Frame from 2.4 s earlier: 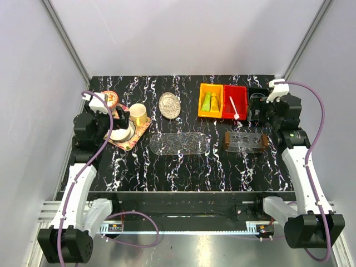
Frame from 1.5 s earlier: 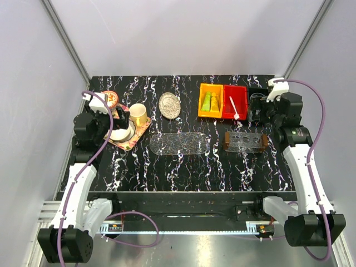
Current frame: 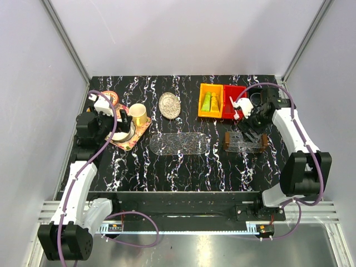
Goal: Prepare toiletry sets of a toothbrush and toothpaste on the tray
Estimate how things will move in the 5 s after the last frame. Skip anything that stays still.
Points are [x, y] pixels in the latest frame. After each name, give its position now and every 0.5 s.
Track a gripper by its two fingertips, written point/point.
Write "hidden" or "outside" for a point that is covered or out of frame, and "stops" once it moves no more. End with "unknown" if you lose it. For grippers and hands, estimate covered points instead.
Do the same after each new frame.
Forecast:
clear holder rack with brown wooden ends: [245, 142] [245, 142] [245, 142] [245, 142] [245, 142] [242, 142] [234, 135] [215, 131] [200, 134] [194, 137] [188, 139]
robot's left gripper: [112, 113]/[131, 116] [112, 113]/[132, 117] [112, 113]/[131, 117] [112, 113]/[132, 117] [113, 113]/[132, 117] [112, 113]/[131, 117] [112, 113]/[131, 117] [110, 113]/[130, 116] [108, 111]/[128, 115] [106, 111]/[126, 114] [104, 111]/[125, 114]
robot's right gripper: [245, 140]/[254, 129] [243, 142]/[250, 128] [241, 143]/[244, 128] [240, 146]/[241, 131] [240, 148]/[241, 133] [237, 148]/[239, 136] [228, 141]/[229, 128] [210, 139]/[210, 125] [195, 142]/[195, 129] [189, 148]/[189, 135] [184, 147]/[184, 134]

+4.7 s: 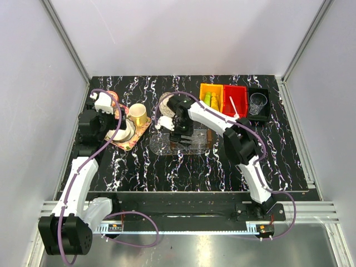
clear holder rack with brown wooden ends: [191, 139] [184, 139] [177, 139] [175, 140] stops
robot's right gripper: [187, 147]/[187, 134] [180, 146]/[181, 134] [173, 146]/[173, 134] [171, 148]/[172, 135] [170, 149]/[171, 136] [170, 149]/[170, 137] [170, 149]/[170, 137] [169, 149]/[170, 136] [170, 150]/[171, 135] [169, 149]/[171, 134] [168, 144]/[170, 128]

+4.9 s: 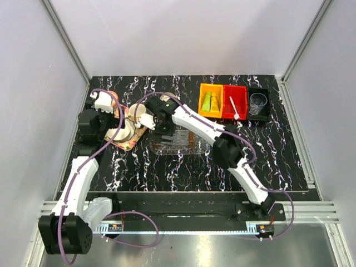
robot's right gripper: [168, 145]/[170, 129] [175, 129]/[181, 113] [210, 102]/[226, 92] [244, 89]/[261, 88] [251, 89]/[269, 90] [260, 92]/[273, 94] [261, 97]/[271, 99] [262, 100]/[270, 102] [260, 104]/[265, 105] [262, 105]/[263, 105] [264, 104]/[264, 104]

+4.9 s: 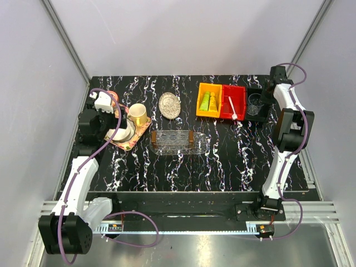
clear glass tumbler: [255, 104] [256, 101] [259, 92] [258, 87] [230, 100] [210, 122] [206, 127] [205, 129] [204, 131] [204, 133] [204, 136]
robot's right gripper: [264, 105]/[264, 105] [265, 101]/[265, 101] [269, 92]/[269, 92] [267, 87]/[267, 87] [235, 98]/[235, 98] [217, 117]/[217, 117] [213, 120]/[213, 120] [211, 124]/[211, 124] [210, 127]/[210, 127] [210, 128]/[210, 128] [210, 131]/[210, 131]

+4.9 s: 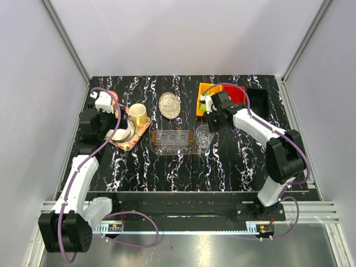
robot's right gripper: [210, 131]/[210, 131] [210, 131]/[210, 131] [210, 132]/[210, 132] [209, 133]/[209, 133] [208, 133]/[210, 132] [206, 133]/[212, 129] [206, 120]/[213, 117] [210, 99]/[218, 95] [210, 91]/[218, 87] [210, 96]/[217, 94] [208, 100]/[216, 98]

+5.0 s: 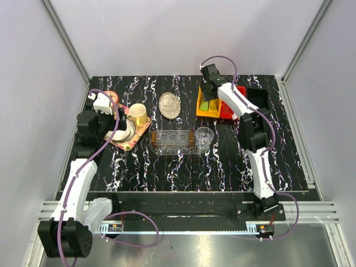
yellow toothpaste tube: [213, 102] [213, 102] [213, 102] [214, 102] [214, 102] [214, 102] [213, 97] [209, 90] [200, 106] [199, 113] [199, 121]
robot's left gripper: [106, 112]/[126, 115] [106, 113]/[126, 116] [106, 113]/[126, 116] [106, 113]/[126, 116] [106, 113]/[126, 116] [106, 113]/[126, 116] [109, 111]/[129, 115] [127, 102]/[145, 111] [153, 100]/[166, 118] [178, 105]/[183, 127] [185, 108]/[187, 128]
robot's right gripper: [208, 100]/[216, 98] [210, 103]/[216, 101] [210, 104]/[216, 103] [210, 105]/[216, 103] [211, 105]/[214, 104] [212, 105]/[214, 104] [212, 98]/[214, 98] [208, 92]/[210, 91] [202, 112]/[204, 111] [198, 120]/[198, 119] [195, 123]/[195, 123]

